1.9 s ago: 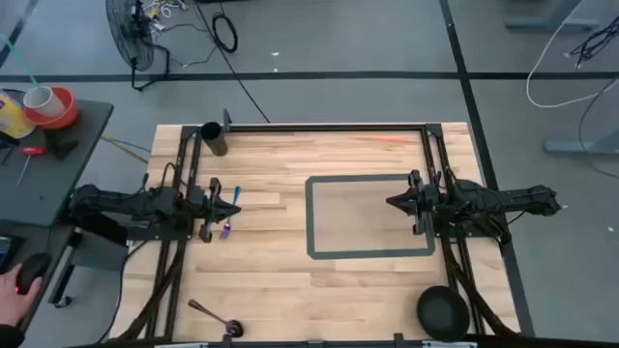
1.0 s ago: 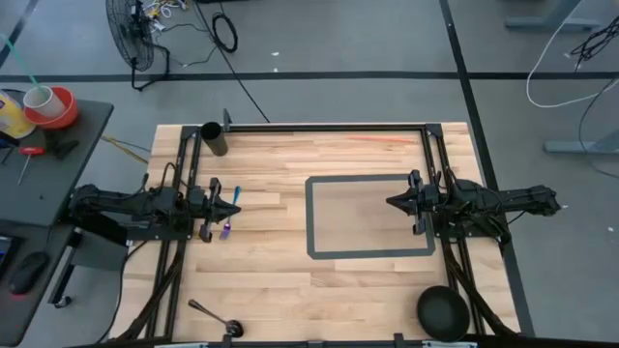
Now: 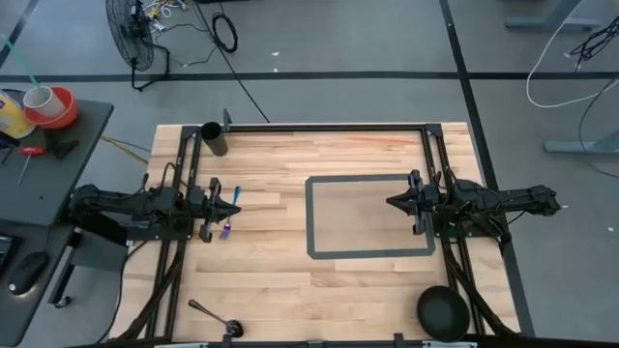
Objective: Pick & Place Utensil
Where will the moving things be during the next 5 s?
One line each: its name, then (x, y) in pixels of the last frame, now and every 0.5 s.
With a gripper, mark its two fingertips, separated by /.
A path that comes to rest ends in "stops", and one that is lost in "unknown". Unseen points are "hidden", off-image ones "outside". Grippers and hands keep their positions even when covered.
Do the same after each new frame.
robot's right gripper: (387, 201)/(386, 200) (396, 192)/(396, 191) (414, 181)/(414, 180) (409, 189)/(408, 188) (369, 220)/(369, 219) (378, 262)/(378, 262) (422, 290)/(421, 287) (435, 290)/(434, 278) (433, 294)/(431, 284) (435, 294)/(434, 290) (436, 293)/(436, 293)

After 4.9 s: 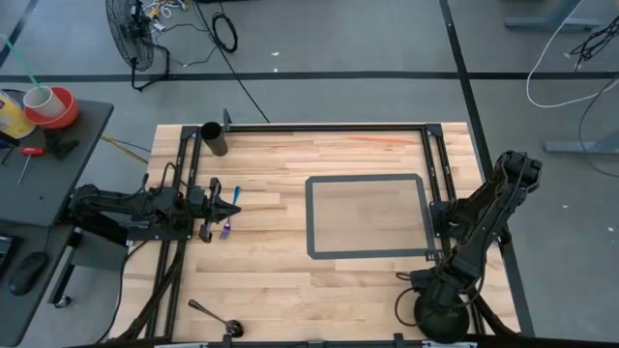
black bowl: (441, 316) (427, 306) (404, 274) (374, 226) (369, 212) (369, 207) stops
robot's right gripper: (437, 293)/(437, 293) (424, 286)/(424, 286) (398, 246)/(398, 246) (378, 202)/(378, 202) (381, 194)/(381, 194) (378, 193)/(378, 192) (378, 192)/(379, 192) (382, 191)/(385, 186) (374, 181)/(380, 169) (373, 146)/(383, 137) (374, 139)/(384, 132)

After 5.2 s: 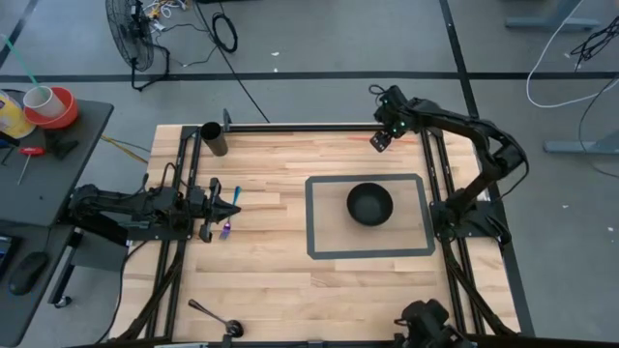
orange straw: (382, 139) (382, 139) (382, 139) (382, 139) (382, 140) (382, 142) (379, 145) (374, 153) (349, 167) (322, 193) (296, 207)
robot's right gripper: (378, 140)/(386, 132) (379, 139)/(387, 132) (382, 145)/(388, 138) (382, 147)/(387, 141) (383, 146)/(388, 140) (386, 146)/(389, 143) (385, 149)/(386, 149) (375, 152)/(376, 151) (358, 172)/(358, 171) (330, 200)/(330, 199) (298, 212)/(298, 211)

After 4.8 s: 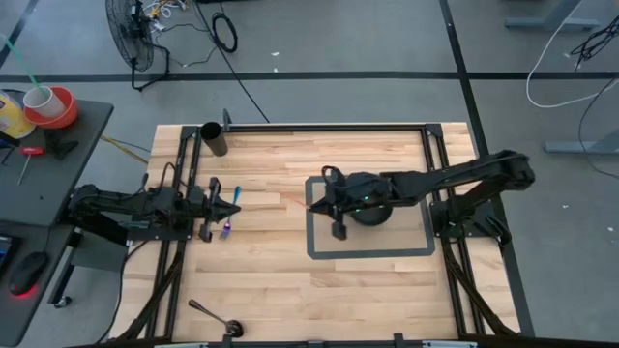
orange straw: (306, 206) (282, 208) (278, 208) (275, 216) (288, 221) (306, 224) stops
robot's left gripper: (241, 208)/(241, 209) (240, 207)/(240, 208) (239, 215)/(239, 215) (246, 205)/(246, 205) (246, 202)/(246, 202) (246, 202)/(246, 202) (241, 180)/(243, 185) (224, 154)/(238, 160) (216, 158)/(232, 160) (211, 156)/(229, 155) (207, 154)/(226, 153)
robot's right gripper: (309, 210)/(310, 209) (285, 215)/(285, 214) (282, 215)/(283, 213) (283, 225)/(283, 225) (309, 229)/(309, 229) (315, 232)/(316, 229) (310, 221)/(312, 212) (312, 211)/(316, 199) (313, 219)/(316, 208) (310, 220)/(313, 209) (308, 220)/(311, 209)

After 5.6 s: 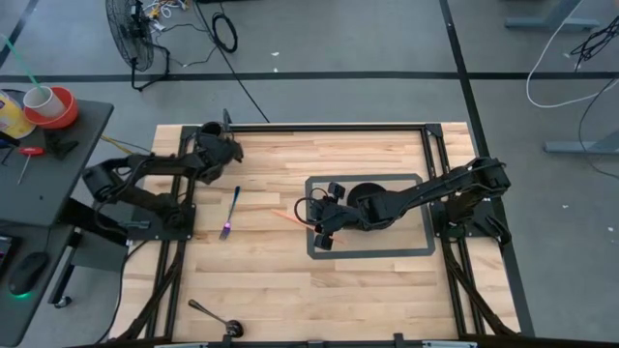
black cup: (214, 138) (214, 135) (229, 140) (266, 159) (307, 168) (328, 172) (324, 178) (323, 180) stops
robot's left gripper: (207, 148)/(227, 144) (204, 136)/(224, 132) (218, 138)/(236, 138) (261, 152)/(274, 162) (303, 161)/(313, 177) (329, 162)/(337, 181) (319, 169)/(326, 186) stops
robot's right gripper: (307, 220)/(310, 209) (306, 220)/(309, 208) (307, 224)/(310, 212) (326, 224)/(328, 214) (359, 209)/(363, 199) (380, 211)/(384, 202) (381, 214)/(385, 205) (370, 218)/(373, 209) stops

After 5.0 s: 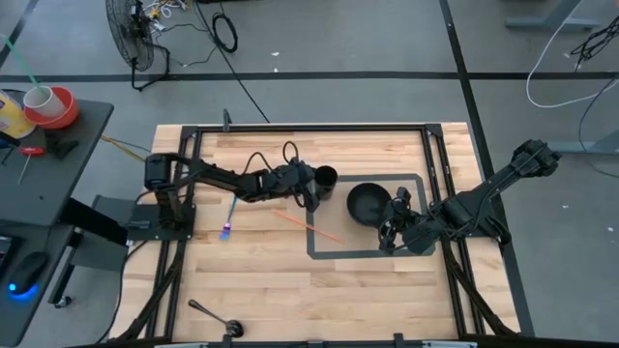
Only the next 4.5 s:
orange straw: (309, 226) (309, 226) (309, 226) (309, 226) (309, 226) (309, 226) (305, 224) (300, 226) (296, 220) (302, 184)
robot's left gripper: (320, 171)/(329, 189) (320, 175)/(329, 193) (315, 177)/(325, 196) (309, 179)/(318, 199) (298, 206)/(299, 226) (302, 216)/(301, 230) (298, 221)/(298, 226) (295, 226)/(294, 226) (285, 217)/(285, 217) (287, 169)/(287, 169)

